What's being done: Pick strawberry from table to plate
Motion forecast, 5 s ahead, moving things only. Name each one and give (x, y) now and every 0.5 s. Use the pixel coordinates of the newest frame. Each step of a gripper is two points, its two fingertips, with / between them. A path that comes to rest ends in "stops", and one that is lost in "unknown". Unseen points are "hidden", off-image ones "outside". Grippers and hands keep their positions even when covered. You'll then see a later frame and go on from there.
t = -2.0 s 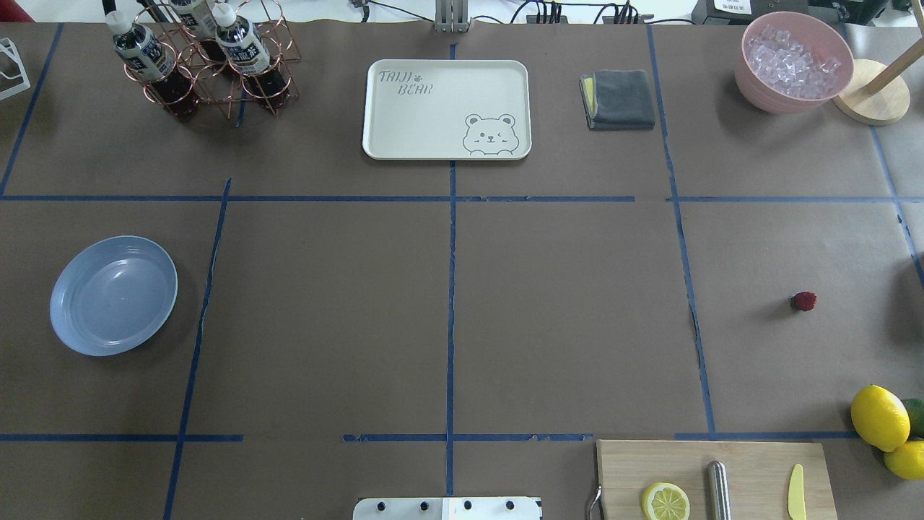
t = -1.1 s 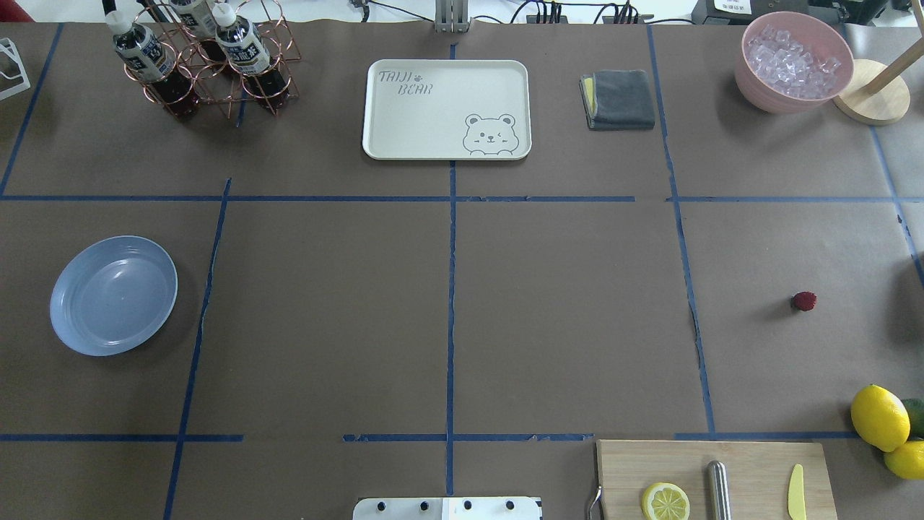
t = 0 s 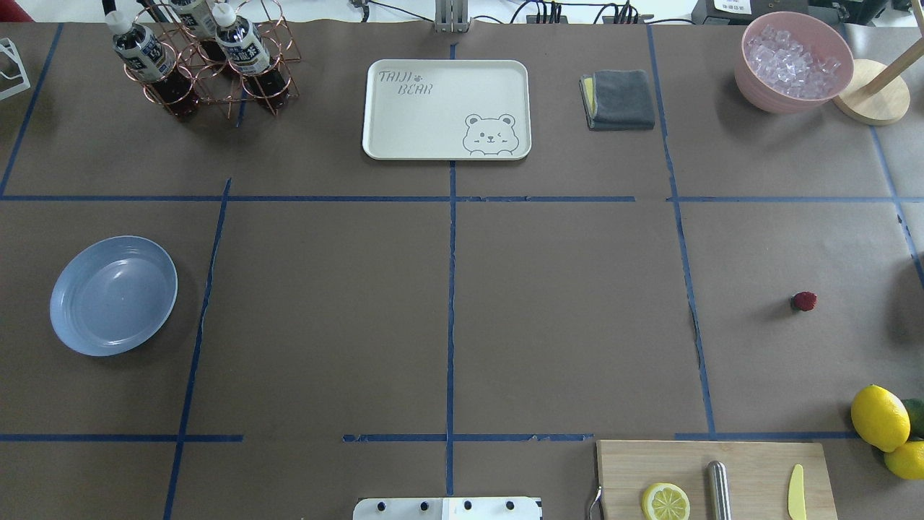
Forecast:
blue plate: (114, 296) (114, 296) (114, 296) (114, 296) (170, 290) (308, 256) (445, 296) (452, 303) stops
robot's left gripper: outside outside/(23, 253) (42, 283)/(65, 286) (72, 297)/(81, 298) (119, 279)/(121, 279) (257, 244)/(259, 244) (384, 285)/(386, 285) (394, 297)/(397, 297) (360, 273)/(398, 278) (181, 167)/(228, 190) outside
robot's right gripper: outside outside outside outside outside outside outside outside outside (911, 167)/outside (857, 167)/(897, 152)

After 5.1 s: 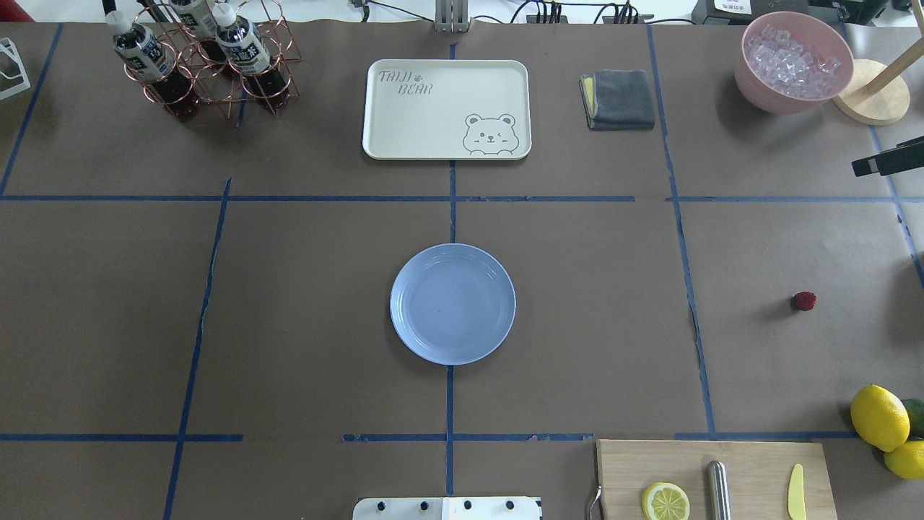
red strawberry: (804, 300) (804, 300) (804, 300) hidden hidden hidden (576, 238) hidden hidden hidden hidden
robot's right gripper: (847, 173)/(887, 158) (819, 237)/(862, 222) (790, 292)/(834, 277) (779, 309)/(811, 297) (780, 301)/(796, 295) (690, 253)/(705, 247) (524, 246)/(543, 243) (451, 295)/(470, 293) (441, 305)/(460, 303) (441, 305)/(460, 302) (432, 305)/(468, 301)

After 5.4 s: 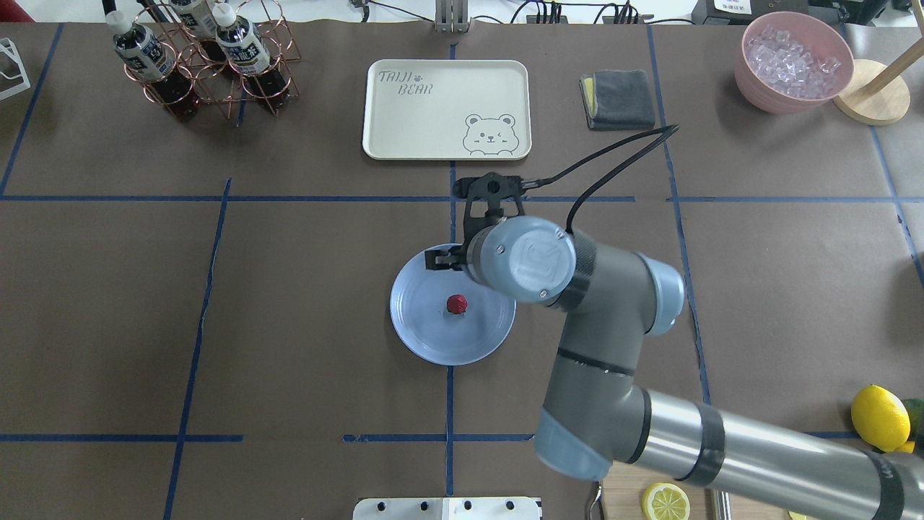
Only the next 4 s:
robot's right gripper: (439, 264)/(495, 260) (585, 173)/(638, 163) (819, 154)/(871, 132) outside outside outside outside outside outside

